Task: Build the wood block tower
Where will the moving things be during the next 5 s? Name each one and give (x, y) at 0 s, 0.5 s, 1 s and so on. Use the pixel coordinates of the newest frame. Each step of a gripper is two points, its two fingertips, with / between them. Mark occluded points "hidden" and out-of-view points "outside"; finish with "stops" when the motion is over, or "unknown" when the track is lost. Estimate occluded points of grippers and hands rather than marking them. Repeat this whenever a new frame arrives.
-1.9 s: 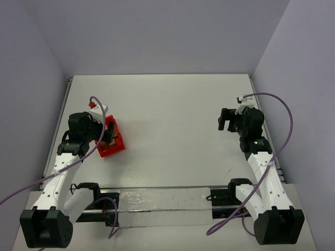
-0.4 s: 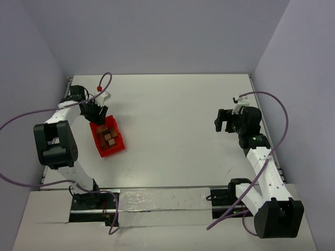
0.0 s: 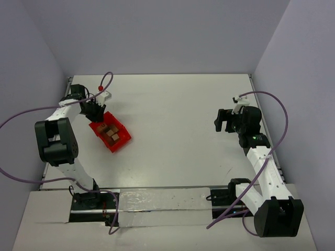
red plastic bin: (110, 132) (120, 124) (131, 117) (133, 112) (136, 108) (140, 107) (141, 110) (142, 112) (145, 111) stops
long reddish-brown block: (106, 138) (117, 130) (131, 124) hidden (150, 139) (155, 144) (155, 144) (155, 144) (155, 144) (158, 147) (158, 148)
tan wooden plank: (114, 128) (123, 120) (133, 110) hidden hidden hidden hidden hidden hidden hidden hidden
light wooden cube: (110, 133) (121, 126) (131, 117) hidden hidden hidden hidden (139, 121) hidden (142, 128) (140, 131)
light wooden cube: (107, 130) (117, 122) (128, 112) hidden hidden hidden hidden hidden hidden hidden (148, 129)
light wooden cube: (104, 126) (113, 118) (124, 115) hidden hidden hidden hidden hidden hidden hidden (147, 134)
light wooden cube: (115, 138) (127, 129) (137, 120) hidden hidden hidden hidden hidden hidden hidden hidden
reddish-brown triangular block: (100, 129) (109, 120) hidden hidden hidden hidden hidden hidden (140, 137) stops
small dark cube: (111, 143) (122, 136) hidden hidden hidden hidden hidden hidden hidden hidden hidden
left gripper: (98, 122)/(101, 120) (108, 114)/(110, 111) (124, 107)/(126, 104) (130, 107)/(132, 104) (136, 106)/(137, 102) (140, 106)/(141, 102) (142, 108)/(142, 104) (145, 110)/(144, 106) (148, 110)/(147, 105) (151, 112)/(150, 108) (151, 112)/(150, 107)

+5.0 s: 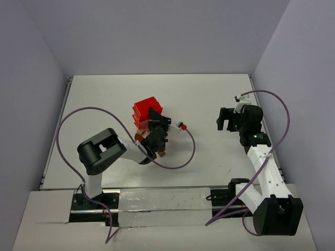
red plastic bin: (148, 112) (141, 92) (123, 90) (82, 104) (85, 116) stops
left gripper: (151, 112)/(150, 107) (141, 90)/(140, 86) (114, 86)/(115, 82) (67, 101)/(64, 100) (70, 112)/(67, 111) (73, 116)/(69, 115) (108, 124)/(113, 119) (147, 146)/(159, 135) (155, 154)/(164, 144) (155, 153)/(163, 145) (154, 138)/(159, 134)

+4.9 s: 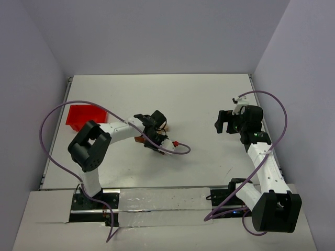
long reddish-brown block: (158, 147) hidden (153, 111) (160, 130) (161, 141) (147, 127) (142, 124) (150, 138) (156, 142) (159, 131) (161, 130)
tan wooden plank: hidden (160, 133) (160, 134) (166, 145) (170, 154) (170, 156) (171, 158) (175, 161) (177, 163) stops
light wooden cube: hidden (140, 131) (140, 131) hidden hidden hidden (144, 135) (154, 144) (161, 151) stops
light wooden cube: hidden (149, 128) (149, 128) (149, 134) (150, 138) (150, 138) (153, 141) (161, 149) (167, 154) stops
light wooden cube: hidden (151, 135) (151, 135) (153, 142) (153, 147) (152, 147) (155, 150) (164, 157) (170, 163) stops
light wooden cube: (165, 127) (165, 127) (165, 128) (172, 137) (178, 144) stops
reddish-brown triangular block: (139, 138) (139, 138) (139, 138) (139, 138) (139, 138) (139, 138) (142, 141) (150, 150) (155, 156) stops
small dark cube: (148, 142) (148, 142) (148, 142) (147, 143) (146, 144) (146, 144) (149, 147) (157, 155) (163, 161) stops
small reddish-brown cube: hidden (155, 125) (155, 126) (162, 139) (168, 150) (168, 152) (169, 153) (173, 154) stops
left gripper: (154, 150)/(160, 145) (154, 108)/(156, 104) (153, 113)/(152, 108) (160, 132)/(158, 127) (162, 143)/(160, 138) (148, 128)/(146, 124) (143, 125)/(140, 121) (150, 140)/(148, 135) (156, 144)/(154, 139) (158, 133)/(157, 128) (160, 132)/(159, 127)

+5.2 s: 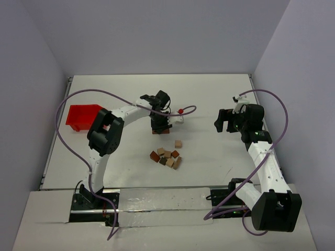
left gripper: (160, 132)/(160, 128) (156, 130)/(157, 124) (140, 123)/(147, 112) (132, 123)/(139, 109) (139, 139)/(134, 125) stops
right gripper: (219, 132)/(230, 132) (218, 133)/(229, 132) (216, 136)/(227, 135) (211, 140)/(217, 134) (200, 145)/(192, 131) (188, 152)/(180, 140) (182, 149)/(177, 141) (179, 149)/(176, 140) (177, 148)/(176, 139) (176, 147)/(175, 140) (179, 151)/(176, 140)

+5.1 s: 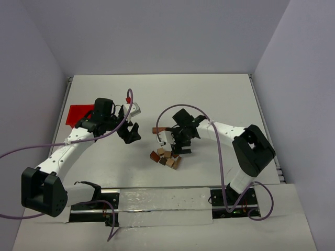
light wooden cube: hidden hidden (179, 146) (179, 146) (178, 146) (175, 142) (169, 132) (167, 127) stops
right gripper: (180, 153)/(176, 140) (178, 151)/(176, 138) (181, 150)/(175, 139) (184, 152)/(172, 140) (183, 150)/(172, 140) (179, 145)/(170, 138) (172, 134)/(166, 128) (169, 130)/(163, 124) stops

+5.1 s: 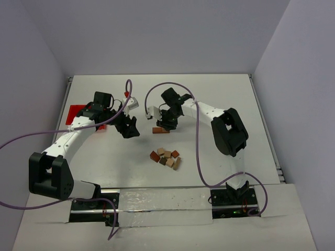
light wooden cube: (161, 152) (161, 152) (161, 152) (161, 152) (161, 152) (161, 152) (161, 152) (161, 152) (161, 152) (157, 141) (154, 121)
left gripper: (138, 134)/(135, 120) (138, 134)/(135, 120) (138, 134)/(135, 120) (138, 132)/(133, 118) (144, 132)/(141, 120) (153, 144)/(157, 134) (156, 156)/(169, 147) (158, 155)/(169, 146) (159, 154)/(165, 148) (155, 144)/(159, 138) (152, 123)/(156, 117)
right gripper: (167, 129)/(162, 123) (167, 129)/(162, 123) (167, 131)/(162, 123) (167, 130)/(162, 118) (188, 132)/(181, 119) (209, 140)/(200, 127) (213, 143)/(204, 133) stops

